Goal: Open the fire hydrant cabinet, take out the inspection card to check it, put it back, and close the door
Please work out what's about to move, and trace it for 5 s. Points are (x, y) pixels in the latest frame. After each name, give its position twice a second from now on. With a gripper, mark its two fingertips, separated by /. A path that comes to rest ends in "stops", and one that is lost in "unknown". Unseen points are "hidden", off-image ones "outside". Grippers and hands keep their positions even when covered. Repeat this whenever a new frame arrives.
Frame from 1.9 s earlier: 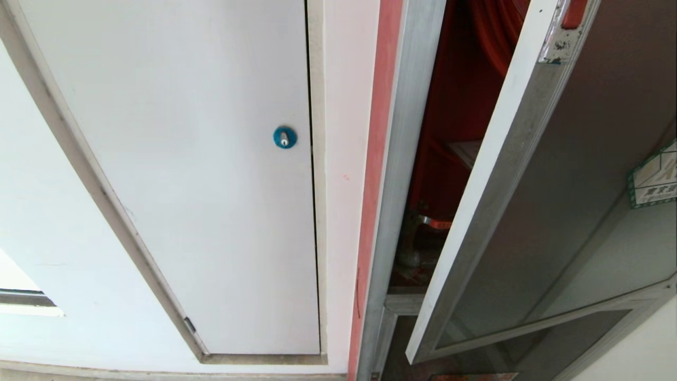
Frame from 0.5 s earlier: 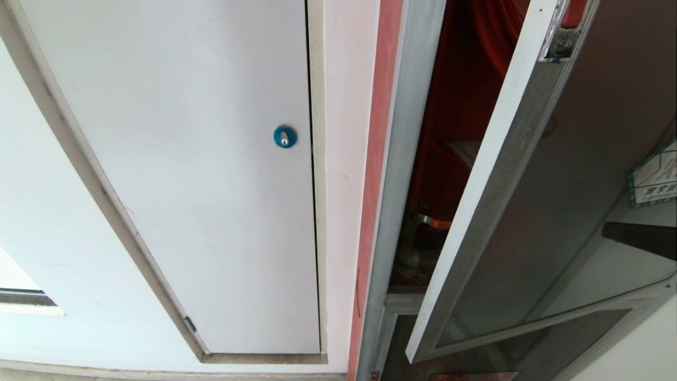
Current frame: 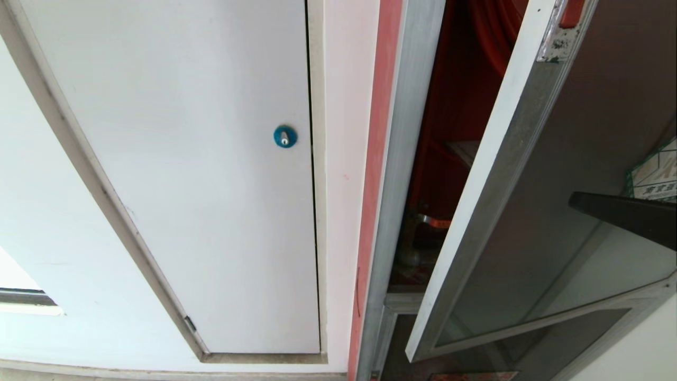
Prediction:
metal-framed glass cabinet door: (566, 174) (565, 173) (560, 167) (554, 161) (549, 155) (546, 151) stops
black robot gripper: (572, 196)/(570, 203) (531, 168)/(529, 175) (502, 150)/(500, 156) (473, 131)/(472, 137) (447, 114)/(446, 120) (437, 108)/(436, 113) (435, 105)/(434, 110) (446, 101)/(445, 107) (470, 72)/(469, 78) (487, 37)/(484, 44) outside

